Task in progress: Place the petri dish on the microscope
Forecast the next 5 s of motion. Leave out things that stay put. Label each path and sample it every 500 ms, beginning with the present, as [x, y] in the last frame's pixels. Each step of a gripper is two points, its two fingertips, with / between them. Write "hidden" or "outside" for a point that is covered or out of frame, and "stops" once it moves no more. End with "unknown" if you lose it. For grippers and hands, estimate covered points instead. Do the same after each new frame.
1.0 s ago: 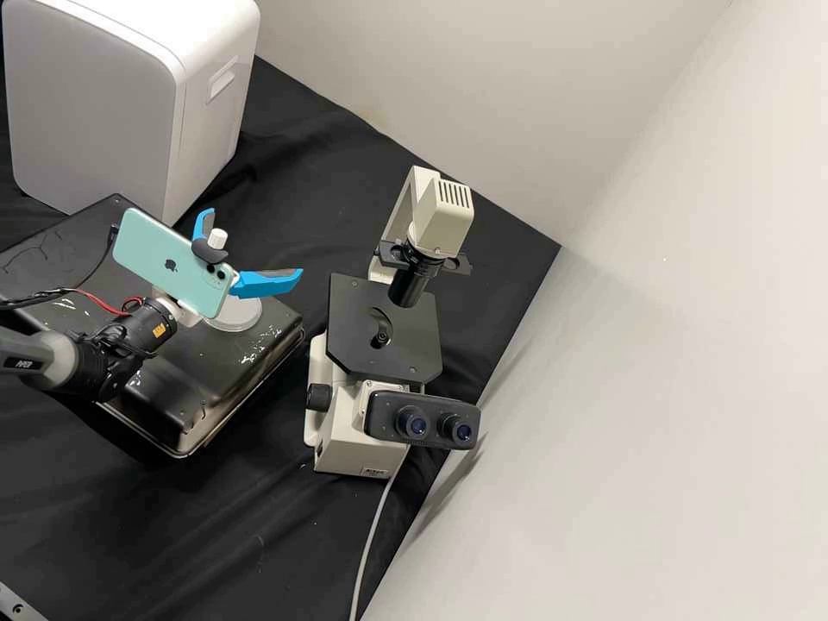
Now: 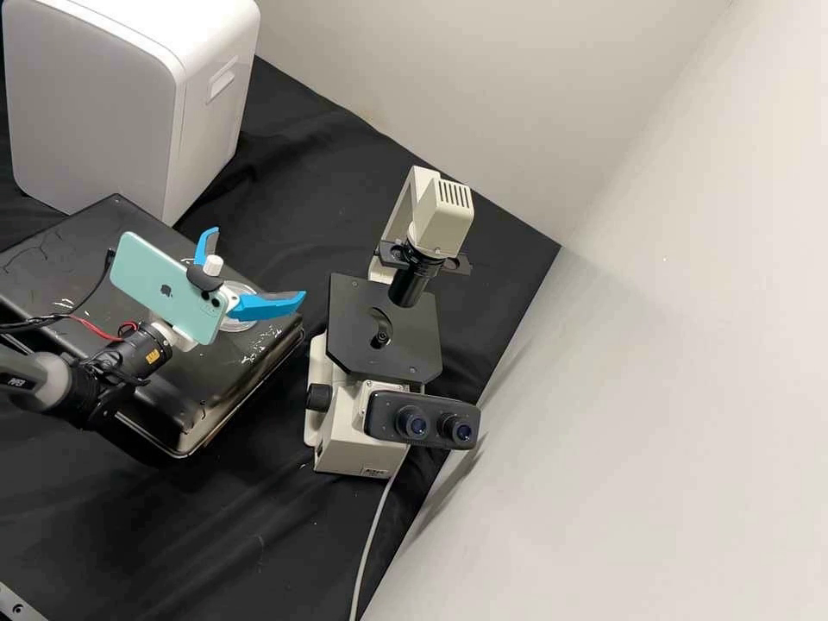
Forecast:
blue two-finger gripper: [217, 228]/[305, 292] [205, 245]/[293, 307] [190, 259]/[279, 316] [182, 265]/[272, 320] [186, 268]/[274, 323] [195, 270]/[282, 326] [204, 272]/[288, 328] [210, 271]/[286, 324] [220, 272]/[284, 319] [227, 273]/[281, 316] [228, 273]/[281, 316]

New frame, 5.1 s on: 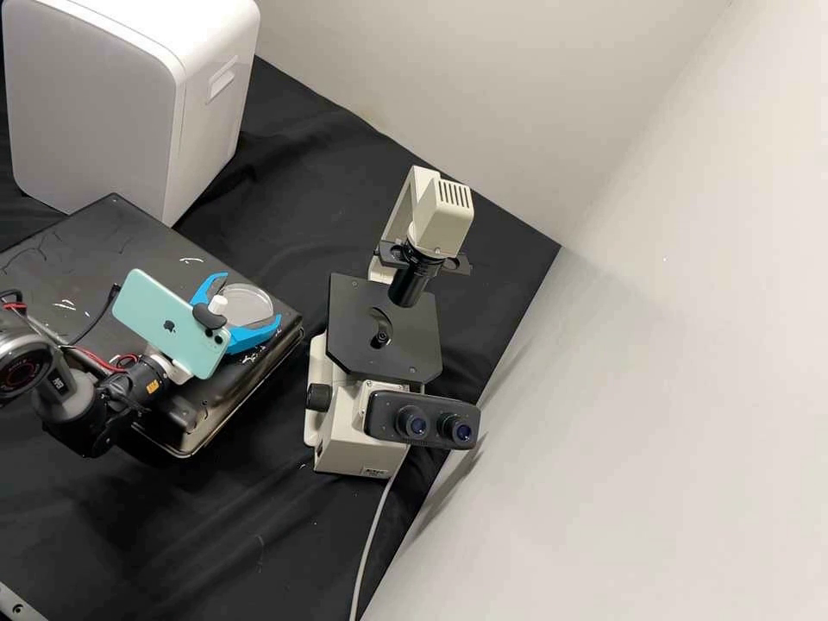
clear petri dish: [243, 308] [257, 299] [272, 293] [281, 281] [293, 275] [313, 280] [332, 290] [345, 299] [356, 307] [366, 313] [369, 312]
blue two-finger gripper: [228, 273]/[281, 316] [241, 262]/[295, 307] [257, 255]/[312, 304] [266, 242]/[321, 291] [278, 237]/[333, 284] [300, 243]/[351, 289] [321, 254]/[369, 301] [335, 264]/[380, 312] [348, 272]/[391, 320] [359, 276]/[401, 325] [361, 276]/[404, 324]

